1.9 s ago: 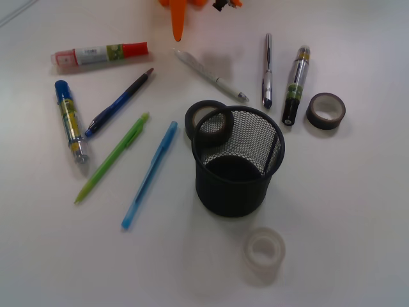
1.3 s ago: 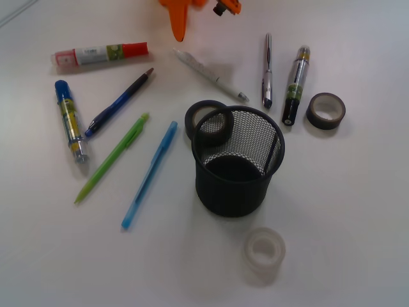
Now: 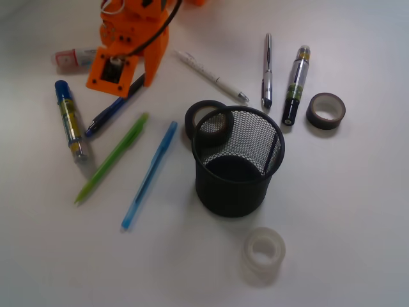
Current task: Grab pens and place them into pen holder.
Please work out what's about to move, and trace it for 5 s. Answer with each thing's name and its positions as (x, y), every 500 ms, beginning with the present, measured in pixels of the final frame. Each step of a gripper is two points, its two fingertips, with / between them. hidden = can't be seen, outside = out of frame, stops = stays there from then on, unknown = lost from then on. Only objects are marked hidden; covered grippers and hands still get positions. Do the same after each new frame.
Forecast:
dark blue pen: (120, 102) (120, 102) (123, 108) (108, 92) (154, 95) (218, 103) (233, 141) (226, 160) stops
orange gripper: (120, 78)/(147, 86) (118, 82)/(145, 92) (128, 95)/(140, 101) (113, 82)/(127, 88) (154, 95)/(170, 98) (209, 116)/(227, 115) (219, 133)/(253, 129) (171, 71)/(208, 72) (173, 67)/(198, 62) (180, 72)/(200, 63) (186, 74)/(203, 62)

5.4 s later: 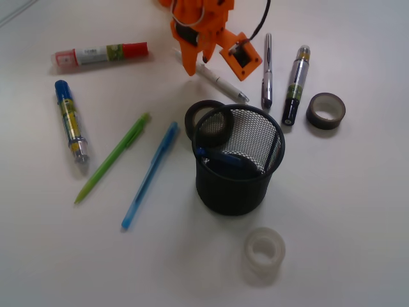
white pen: (211, 75) (209, 75) (185, 16) (224, 33) (242, 74) (247, 123) (248, 161) stops
green pen: (112, 158) (112, 158) (112, 158) (112, 158) (112, 158) (112, 158) (112, 158) (112, 158) (112, 158) (112, 158) (107, 151)
orange gripper: (191, 75)/(206, 62) (197, 78)/(206, 69) outside (225, 52)/(243, 51) (231, 82)/(256, 78) (221, 101)/(256, 97) (166, 95)/(205, 95) (107, 104)/(137, 109) (107, 131)/(134, 138) (99, 149)/(125, 156) (102, 142)/(118, 148)

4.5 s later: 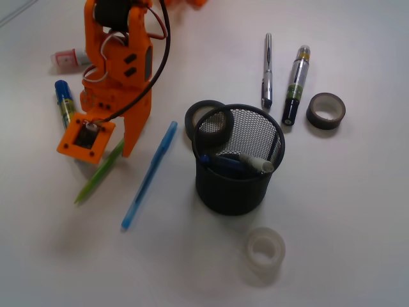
green pen: (112, 158) (107, 151) (94, 121) (173, 61) (235, 80) (252, 138) (247, 165) stops
orange gripper: (99, 149)/(125, 156) (102, 142)/(118, 148) (93, 114)/(104, 118) (168, 65)/(183, 66) (226, 90)/(242, 88) (225, 117)/(259, 113) (174, 102)/(217, 98) (129, 101)/(165, 103) (121, 143)/(153, 147) (125, 164)/(156, 169) (139, 172)/(160, 175)

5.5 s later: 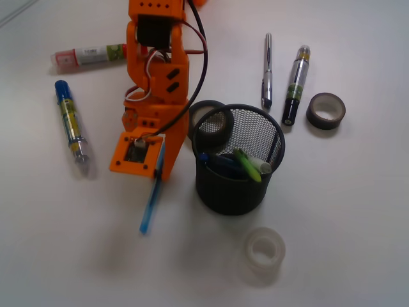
light blue pen: (157, 178) (101, 125) (197, 63) (231, 90) (259, 115) (258, 130) (257, 139) stops
silver pen: (268, 71) (268, 71) (268, 71) (268, 71) (268, 71) (268, 71) (268, 71) (268, 71) (267, 71) (280, 76) (267, 74)
black-capped marker: (297, 85) (297, 85) (297, 85) (297, 85) (297, 85) (297, 85) (297, 85) (297, 85) (297, 85) (306, 84) (310, 83)
small dark tape roll: (326, 111) (326, 111) (326, 111) (326, 111) (326, 111) (326, 111) (326, 111) (326, 111) (326, 111) (340, 112) (346, 112)
orange gripper: (156, 177)/(164, 180) (96, 121)/(109, 125) (189, 63)/(206, 63) (221, 96)/(238, 94) (242, 115)/(260, 111) (213, 74)/(245, 69) (210, 50)/(244, 44) (236, 57)/(263, 51) (251, 68)/(280, 62) (271, 77)/(287, 73) (262, 79)/(274, 75)

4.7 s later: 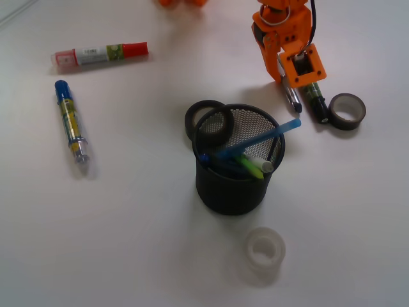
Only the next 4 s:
light blue pen: (257, 139) (257, 139) (257, 139) (257, 139) (254, 143) (251, 148) stops
silver pen: (285, 79) (256, 70) (236, 1) (259, 51) (228, 97) (212, 136) (222, 139) stops
orange gripper: (279, 81)/(289, 77) (251, 77)/(264, 74) outside (248, 59)/(272, 56) (217, 84)/(251, 80) (201, 73)/(234, 72) (206, 53)/(209, 55) (192, 49)/(194, 49) (181, 46)/(183, 44)

